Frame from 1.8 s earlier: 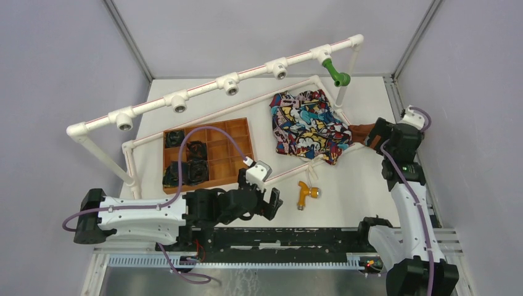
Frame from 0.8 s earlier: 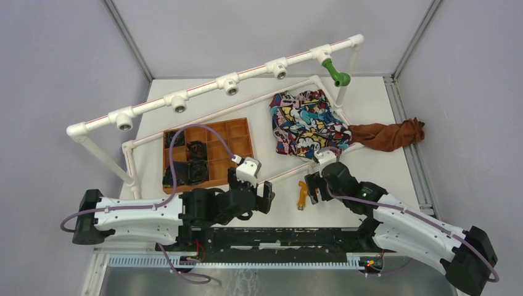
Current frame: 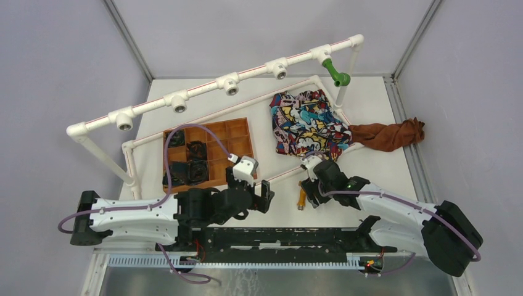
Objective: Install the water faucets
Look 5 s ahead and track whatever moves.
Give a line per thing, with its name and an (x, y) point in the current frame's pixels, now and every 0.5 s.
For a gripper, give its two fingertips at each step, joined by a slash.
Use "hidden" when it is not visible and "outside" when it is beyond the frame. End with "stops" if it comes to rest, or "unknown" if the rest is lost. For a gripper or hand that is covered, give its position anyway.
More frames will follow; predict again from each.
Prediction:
orange faucet: (306, 194) (301, 196) (295, 198) (291, 201) (291, 202) (290, 202) (288, 195) (290, 185) (289, 181) (289, 180) (285, 177)
robot's left gripper: (250, 182)/(273, 191) (252, 185)/(275, 194) (250, 183)/(272, 192) (248, 183)/(270, 191) (241, 181)/(264, 188) (240, 183)/(263, 190) (242, 185)/(265, 192) (258, 187)/(278, 194) (272, 190)/(286, 193) (279, 191)/(285, 191) (280, 192)/(284, 192)
robot's right gripper: (309, 200)/(321, 190) (304, 200)/(315, 190) (298, 207)/(308, 197) (295, 210)/(304, 200) (294, 208)/(304, 199) (292, 209)/(305, 199) (294, 206)/(302, 200) (294, 193)/(302, 186) (291, 190)/(299, 184) stops

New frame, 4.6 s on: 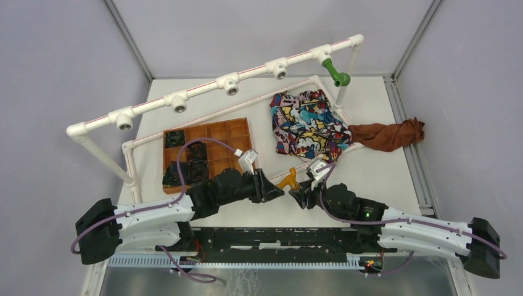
orange faucet: (288, 181) (284, 176) (279, 175) (275, 179) (275, 184) (275, 189) (275, 193) (275, 195) (275, 196) (279, 191) (284, 180)
robot's left gripper: (280, 191)/(284, 191) (279, 191)/(283, 191) (266, 180)/(270, 183) (262, 183)/(265, 187) (258, 187)/(260, 193) (260, 191)/(262, 198) (263, 192)/(264, 198) (263, 194)/(264, 199) (261, 193)/(262, 199) (260, 192)/(261, 198) (249, 168)/(261, 190)
robot's right gripper: (290, 191)/(297, 184) (289, 193)/(296, 186) (284, 200)/(297, 181) (284, 201)/(293, 178) (285, 179)/(293, 158) (281, 197)/(278, 176) (279, 206)/(273, 190) (271, 199)/(270, 194) (268, 199)/(266, 195) (266, 198)/(264, 194) (277, 178)/(279, 173)

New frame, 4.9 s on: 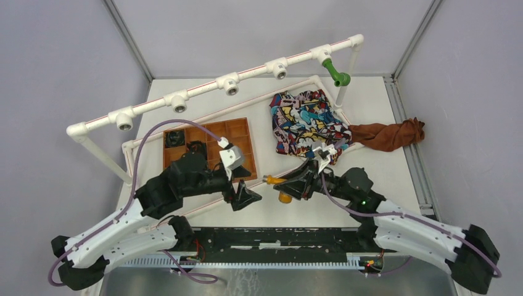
orange faucet: (282, 186) (297, 145) (300, 127) (305, 120) (309, 121) (308, 115) (298, 101) (294, 95) (295, 92) (296, 87) (296, 86)
robot's left gripper: (251, 173)/(261, 195) (251, 97)/(275, 113) (227, 59)/(256, 63) (235, 67)/(261, 71) (233, 69)/(259, 72) stops
robot's right gripper: (274, 184)/(275, 180) (298, 140)/(303, 137) (292, 126)/(299, 122) (299, 118)/(306, 114) (302, 122)/(306, 118) (297, 115)/(299, 112) (291, 95)/(293, 91) (285, 94)/(286, 89) (289, 91)/(289, 86) (291, 87)/(290, 82) (293, 82)/(291, 79)

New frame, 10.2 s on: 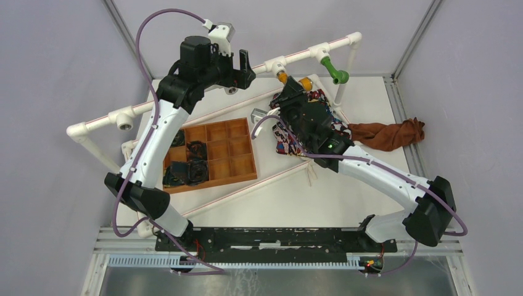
orange faucet: (293, 83) (292, 83) (290, 83) (288, 83) (286, 83) (285, 83) (283, 84) stops
robot's right gripper: (289, 82)/(289, 77) (287, 82)/(289, 76) (284, 81)/(288, 76) (281, 82)/(286, 77) (280, 82)/(286, 78) (279, 80)/(285, 78) (279, 79)/(283, 78) (279, 76)/(281, 78) stops

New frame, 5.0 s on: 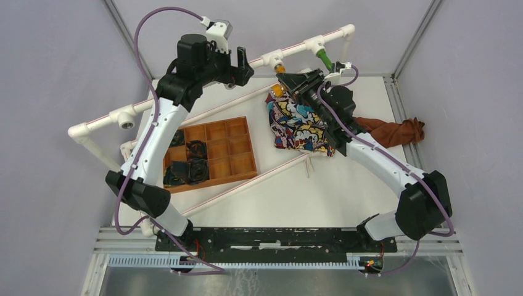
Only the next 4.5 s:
robot's left gripper: (232, 67)/(254, 73) (230, 66)/(253, 71) (250, 71)/(270, 82) (260, 93)/(279, 103) (265, 93)/(281, 104) (272, 90)/(284, 103) (276, 92)/(282, 99) stops

